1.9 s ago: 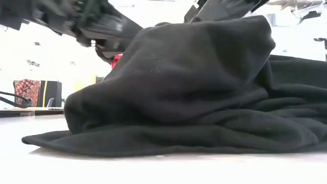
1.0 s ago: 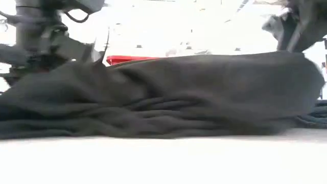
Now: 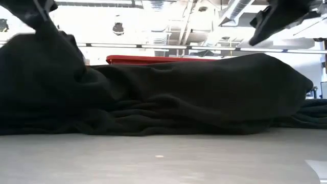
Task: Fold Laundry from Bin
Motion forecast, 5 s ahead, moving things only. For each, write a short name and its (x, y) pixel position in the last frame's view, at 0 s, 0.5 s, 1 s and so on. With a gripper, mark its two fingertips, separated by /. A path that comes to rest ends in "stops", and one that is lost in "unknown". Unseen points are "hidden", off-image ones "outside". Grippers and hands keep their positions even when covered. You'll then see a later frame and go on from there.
black t-shirt: (143, 95) (146, 97) (149, 100) (152, 98) (151, 89) (146, 76) (129, 60) (102, 48) (107, 47) (128, 61) (156, 106)
left gripper: (54, 31)/(50, 32) (103, 62)/(98, 63) (84, 93)/(79, 94) (80, 85)/(75, 85) outside outside outside outside outside outside (5, 89)/(0, 92)
right gripper: (249, 43)/(252, 45) (243, 69)/(253, 72) (265, 82)/(271, 83) (273, 73)/(289, 66) outside outside outside outside outside (278, 8)/(285, 9) (324, 79)/(326, 82)

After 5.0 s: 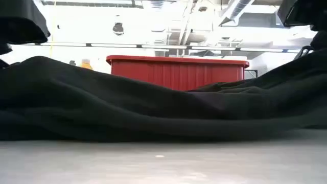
black t-shirt: (156, 106) (143, 102) (140, 103) (138, 104) (138, 104) (138, 104) (136, 100) (132, 70) (120, 63) (115, 65) (114, 64)
left gripper: (5, 89)/(0, 92) (36, 64)/(28, 66) (57, 61)/(49, 63) (113, 63)/(91, 63) (162, 82)/(133, 85) (162, 101)/(149, 104) (160, 77)/(154, 78) outside outside outside outside
right gripper: (324, 79)/(326, 82) (326, 87)/(326, 89) (325, 86)/(326, 89) (325, 86)/(326, 88) (325, 86)/(326, 88) (325, 86)/(326, 88) (325, 74)/(326, 77) (305, 32)/(317, 27) (277, 27)/(299, 21) (257, 54)/(283, 57) (253, 66)/(262, 70)

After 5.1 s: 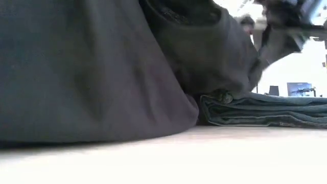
black t-shirt: (113, 64) (87, 43) (130, 43) (173, 43) (159, 28) (154, 34) (165, 57) (175, 80) (177, 89) stops
left gripper: outside outside outside outside outside outside outside outside outside (123, 27)/(89, 35) (114, 65)/(106, 48)
right gripper: (253, 66)/(258, 70) (224, 15)/(229, 18) outside outside outside outside outside (200, 18)/(208, 18) (191, 15)/(200, 17) (185, 15)/(194, 16) (178, 20)/(188, 22)

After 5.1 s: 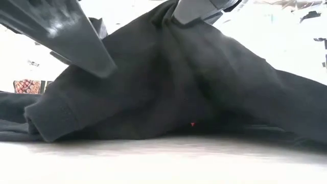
black t-shirt: (175, 89) (175, 89) (148, 115) (100, 119) (51, 123) (64, 118) (97, 105) (130, 124) (130, 120) (130, 122) (135, 125)
left gripper: (111, 74)/(110, 51) (121, 70)/(115, 60) (0, 51)/(0, 56) outside outside outside outside outside outside outside outside
right gripper: (176, 21)/(186, 24) (179, 21)/(189, 24) (237, 43)/(263, 26) (209, 77)/(224, 68) (181, 110)/(185, 110) (204, 94)/(208, 95) (264, 43)/(268, 43) (325, 84)/(326, 87) (275, 86)/(278, 86) (261, 92)/(268, 92) (258, 87)/(263, 87)

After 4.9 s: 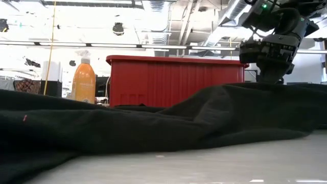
black t-shirt: (135, 127) (133, 120) (97, 89) (104, 66) (132, 81) (150, 96) (154, 94) (158, 92) (149, 97) (140, 102) (135, 105)
right gripper: (261, 98)/(266, 99) (249, 41)/(254, 42) (260, 45)/(264, 46) outside (266, 38)/(269, 40) outside outside outside (255, 28)/(258, 29) (251, 45)/(256, 48) (250, 49)/(256, 56)

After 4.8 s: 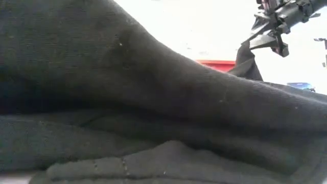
black t-shirt: (135, 105) (135, 105) (135, 105) (134, 106) (129, 105) (125, 104) (125, 104) (125, 104) (125, 104) (131, 98) (146, 85)
right gripper: (242, 43)/(248, 50) (263, 58)/(269, 65) (237, 77)/(245, 82) (232, 95)/(238, 97) (234, 83)/(238, 85) (236, 79)/(240, 81) (243, 82)/(249, 86) (246, 78)/(255, 86) (235, 82)/(246, 88) (228, 84)/(240, 89) outside

